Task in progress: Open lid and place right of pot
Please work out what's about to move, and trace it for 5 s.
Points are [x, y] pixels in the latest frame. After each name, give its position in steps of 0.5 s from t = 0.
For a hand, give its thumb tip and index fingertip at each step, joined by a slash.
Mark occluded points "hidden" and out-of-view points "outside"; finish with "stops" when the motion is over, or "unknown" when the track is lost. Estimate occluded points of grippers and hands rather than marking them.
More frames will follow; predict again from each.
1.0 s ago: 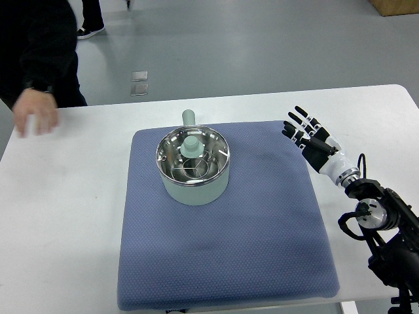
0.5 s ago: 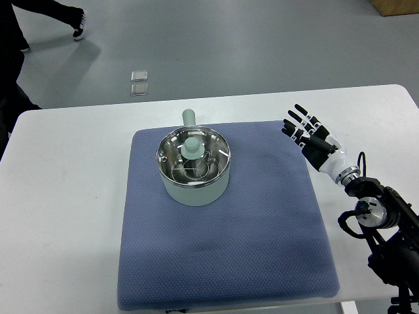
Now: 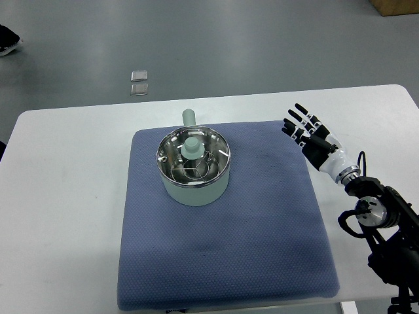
white and black robot hand: [302, 138]/[297, 105] [304, 133]/[300, 99] [293, 105]/[297, 68] [256, 107]/[245, 64] [223, 127]/[194, 86] [207, 143]/[173, 116] [200, 148]/[169, 132] [199, 150]/[171, 137] [200, 152]/[174, 142] [200, 150]/[178, 144] [202, 143]/[184, 139]

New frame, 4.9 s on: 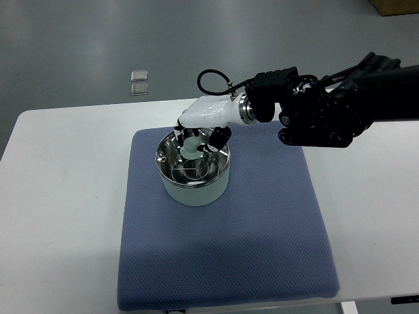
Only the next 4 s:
glass lid with green knob: [192, 156] [203, 138] [231, 119] [275, 146] [275, 167] [268, 174] [264, 177] stops
white and black robot hand: [198, 148]/[181, 145] [210, 130]/[192, 126] [238, 111]/[221, 106] [282, 138]/[265, 133] [282, 161]/[267, 155] [284, 170]/[257, 150] [290, 164]/[258, 128] [305, 118]/[300, 76] [332, 102]/[337, 63]

